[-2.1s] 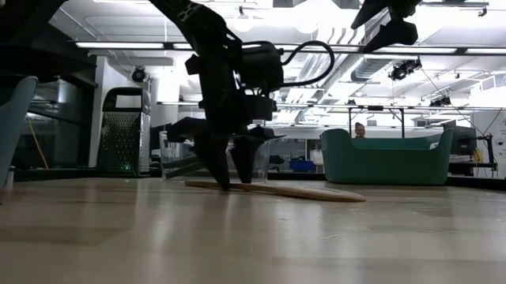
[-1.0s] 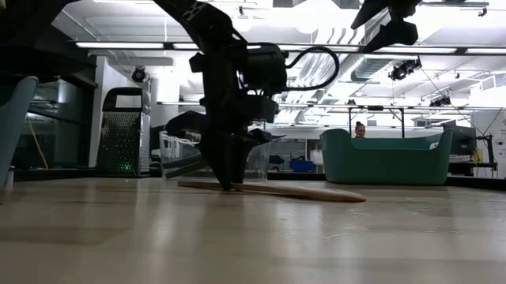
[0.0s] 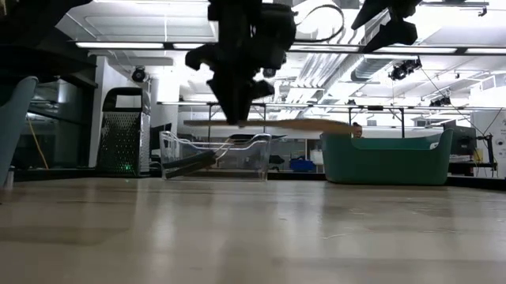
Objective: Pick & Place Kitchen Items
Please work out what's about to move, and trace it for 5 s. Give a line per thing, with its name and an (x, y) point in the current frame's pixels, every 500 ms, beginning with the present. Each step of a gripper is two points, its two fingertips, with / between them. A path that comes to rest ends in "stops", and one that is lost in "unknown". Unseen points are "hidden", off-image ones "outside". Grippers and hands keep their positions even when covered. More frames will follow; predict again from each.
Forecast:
wooden spatula: (274, 125) (258, 93) (242, 62) (222, 25) (167, 16) (88, 15) (31, 38) (16, 47) (8, 45) stops
robot's left gripper: (239, 127)/(233, 125) (231, 98)/(225, 96) (212, 67)/(207, 63) (200, 30)/(201, 25) (155, 9)/(160, 5) (47, 10)/(54, 6) outside outside outside outside outside
robot's right gripper: (354, 30)/(363, 52) (354, 30)/(363, 52) (354, 30)/(363, 51) (355, 30)/(364, 52) (360, 34)/(369, 56) (361, 33)/(369, 55) (361, 32)/(369, 54) (362, 32)/(369, 55) (366, 35)/(372, 57) stops

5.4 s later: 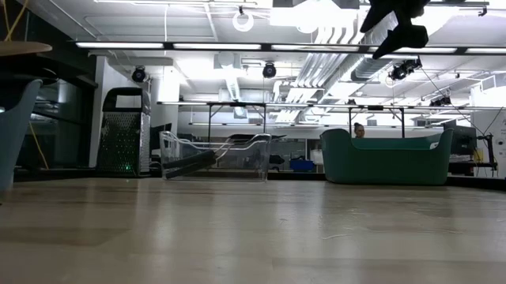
robot's left gripper: outside outside (174, 69)/(182, 59) (146, 95)/(154, 86) (133, 107)/(141, 96) (132, 111)/(138, 99) (132, 112)/(137, 99) (132, 113)/(137, 100) (133, 112)/(138, 98) (135, 107)/(137, 95) (137, 98)/(133, 85)
robot's right gripper: (363, 34)/(374, 57) (361, 24)/(372, 52) (352, 9)/(357, 39) (347, 2)/(351, 33) outside/(333, 29) outside/(315, 27) (355, 2)/(344, 43) (383, 9)/(369, 47) (387, 35)/(376, 69) (390, 65)/(383, 94) (392, 65)/(383, 94)

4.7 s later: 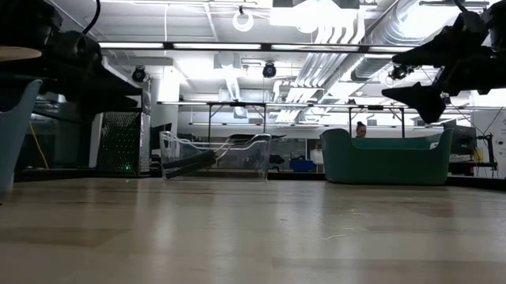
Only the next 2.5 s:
robot's left gripper: (136, 103)/(135, 91) (136, 96)/(131, 81) stops

